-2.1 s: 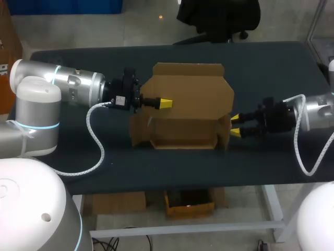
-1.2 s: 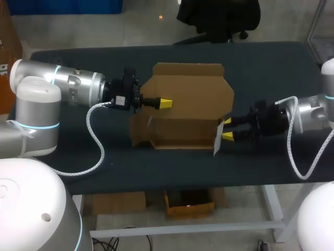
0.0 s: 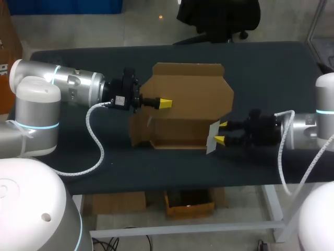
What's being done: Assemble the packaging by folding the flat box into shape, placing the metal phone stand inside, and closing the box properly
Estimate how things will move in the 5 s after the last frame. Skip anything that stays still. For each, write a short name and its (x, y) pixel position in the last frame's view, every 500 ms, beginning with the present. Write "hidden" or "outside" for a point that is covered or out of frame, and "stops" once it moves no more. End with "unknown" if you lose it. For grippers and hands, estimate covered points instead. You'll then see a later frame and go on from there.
robot's right gripper: (220, 132) (221, 132) (220, 132) (217, 131) (216, 131) (216, 131) (214, 130) (214, 129) (214, 129) (215, 128) (215, 126)

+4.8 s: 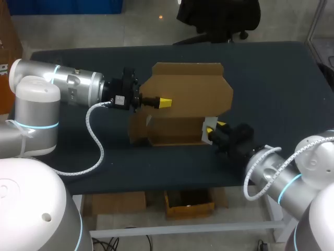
cardboard box: (182, 105) (182, 105) (182, 105) (183, 105) (183, 105) (183, 105) (183, 105) (184, 105) (188, 104) (196, 102) (204, 101)
robot's left gripper: (166, 101) (167, 101) (167, 101) (167, 101) (167, 101) (167, 101) (167, 101) (167, 101) (167, 100) (167, 100) (159, 102)
robot's right gripper: (215, 127) (215, 126) (214, 123) (214, 123) (214, 123) (214, 126) (214, 125) (214, 123) (216, 125) (224, 119) (229, 119)

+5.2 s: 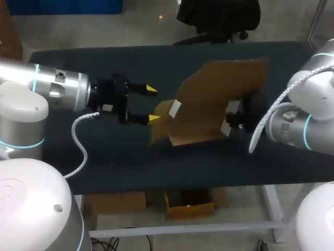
cardboard box: (207, 100) (210, 92) (212, 82) (209, 74) (200, 75) (193, 80) (192, 85) (191, 91) (188, 96) (186, 101) (186, 106)
robot's left gripper: (154, 104) (140, 105) (130, 103) (127, 102) (126, 101) (125, 102) (126, 100) (123, 100) stops
robot's right gripper: (229, 116) (228, 111) (228, 106) (230, 101) (227, 105) (225, 107) (227, 112) (231, 118) (228, 120) (224, 124) (225, 127)

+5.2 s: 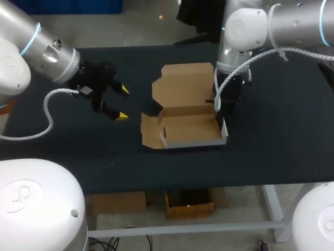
robot's right gripper: (224, 127) (224, 129) (223, 130) (221, 130) (219, 131) (219, 131) (220, 132) (220, 132) (221, 133) (222, 134) (225, 135)

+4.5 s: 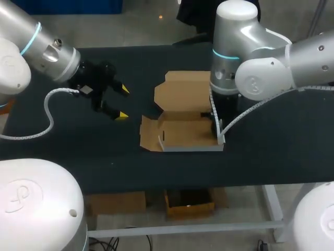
cardboard box: (184, 113) (186, 114) (185, 114) (183, 113) (180, 112) (177, 112) (179, 112) stops

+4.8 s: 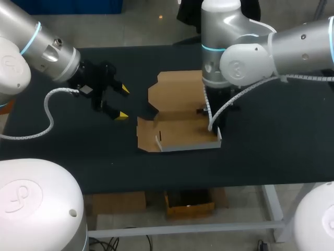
robot's left gripper: (124, 103) (124, 103) (128, 108) (128, 116) (129, 117) (132, 128) (137, 131) (140, 134) (145, 131) (155, 128) (155, 127)

